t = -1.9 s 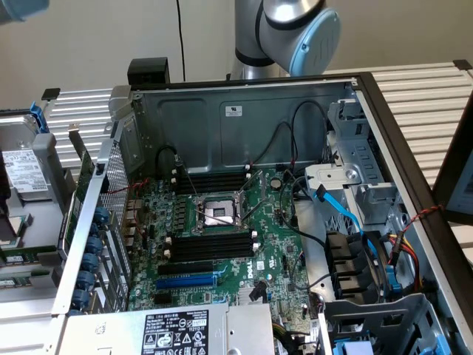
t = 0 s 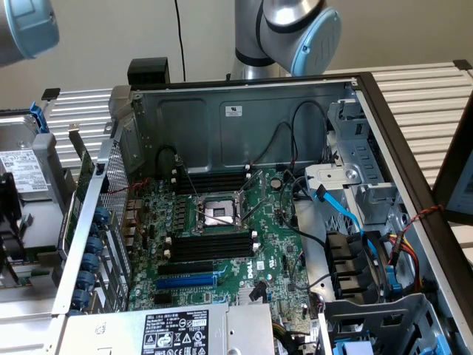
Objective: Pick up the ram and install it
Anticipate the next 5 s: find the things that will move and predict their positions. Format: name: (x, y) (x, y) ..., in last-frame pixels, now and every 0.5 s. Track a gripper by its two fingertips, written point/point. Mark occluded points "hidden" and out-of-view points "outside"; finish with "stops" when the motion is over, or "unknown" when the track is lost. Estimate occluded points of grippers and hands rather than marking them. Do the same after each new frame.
green RAM stick: (7, 281) (7, 281) (7, 281) (7, 281) (7, 280) (4, 275) (2, 267) (1, 257) (0, 247) (0, 237) (0, 228)
black robot gripper: (16, 282)/(22, 259) (17, 283)/(23, 261) (18, 285)/(23, 263) (19, 284)/(23, 268) (21, 279)/(22, 274) (19, 273)/(20, 270) (15, 265)/(15, 262) (8, 255)/(8, 252) (1, 245)/(1, 242) outside outside

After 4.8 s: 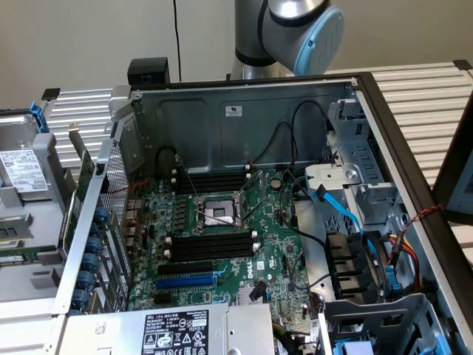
green RAM stick: (0, 231) (0, 224) (0, 215) (0, 204) (0, 192) (0, 178) (3, 163) (10, 154) (31, 152) (53, 151) (76, 150)
black robot gripper: outside outside outside outside outside (0, 174)/(0, 170) (6, 161)/(8, 157) (22, 154)/(24, 149) (45, 152)/(47, 147) (68, 150)/(70, 145) (92, 148)/(94, 143)

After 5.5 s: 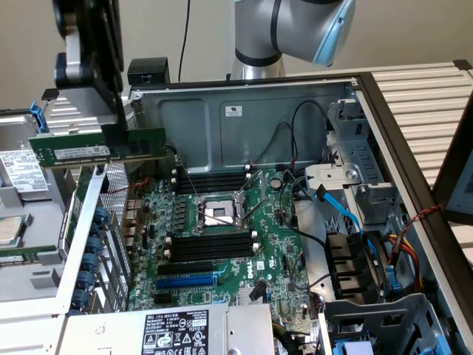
green RAM stick: (99, 148) (123, 146) (144, 143) (156, 137) (169, 130) (180, 127) (187, 134) (194, 142) (200, 149) (201, 149) (202, 153)
black robot gripper: (116, 146)/(117, 141) (141, 143)/(142, 139) (162, 141)/(163, 136) (173, 135)/(174, 131) (185, 129)/(185, 124) (196, 125)/(196, 121) (202, 133)/(202, 129) (208, 141)/(208, 136) (214, 147)/(214, 143) (215, 147)/(215, 143) (216, 151)/(216, 147)

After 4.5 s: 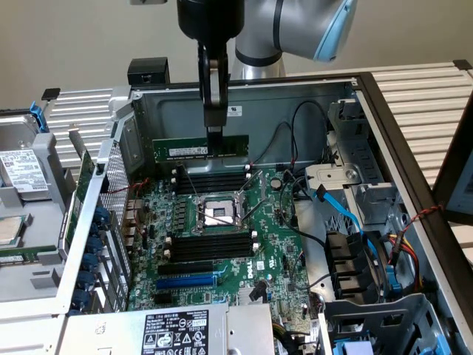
green RAM stick: (201, 149) (202, 153) (202, 157) (202, 160) (203, 164) (204, 168) (205, 172) (206, 176) (207, 179) (208, 181) (209, 184)
black robot gripper: (215, 147)/(215, 143) (216, 151)/(216, 147) (216, 155)/(216, 151) (217, 158)/(217, 154) (217, 162)/(217, 158) (218, 166)/(218, 162) (219, 170)/(219, 166) (220, 174)/(220, 170) (220, 177)/(220, 173) (221, 179)/(221, 176) (221, 182)/(221, 179)

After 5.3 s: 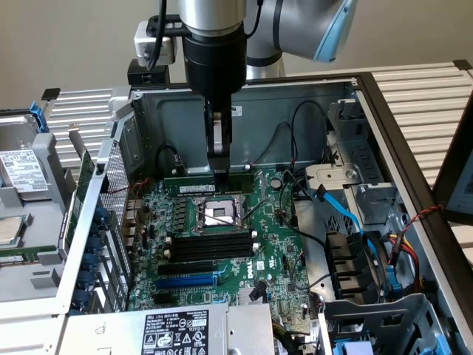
green RAM stick: (209, 186) (209, 191) (210, 196) (210, 199) (211, 202) (211, 205) (211, 207) (211, 210) (211, 214) (211, 219) (211, 224)
black robot gripper: (222, 184)/(222, 180) (222, 190)/(222, 186) (222, 194)/(222, 191) (222, 198)/(222, 194) (222, 201)/(222, 197) (222, 203)/(222, 200) (222, 206)/(222, 202) (222, 208)/(222, 205) (222, 213)/(222, 209) (222, 218)/(222, 214) (223, 222)/(223, 219)

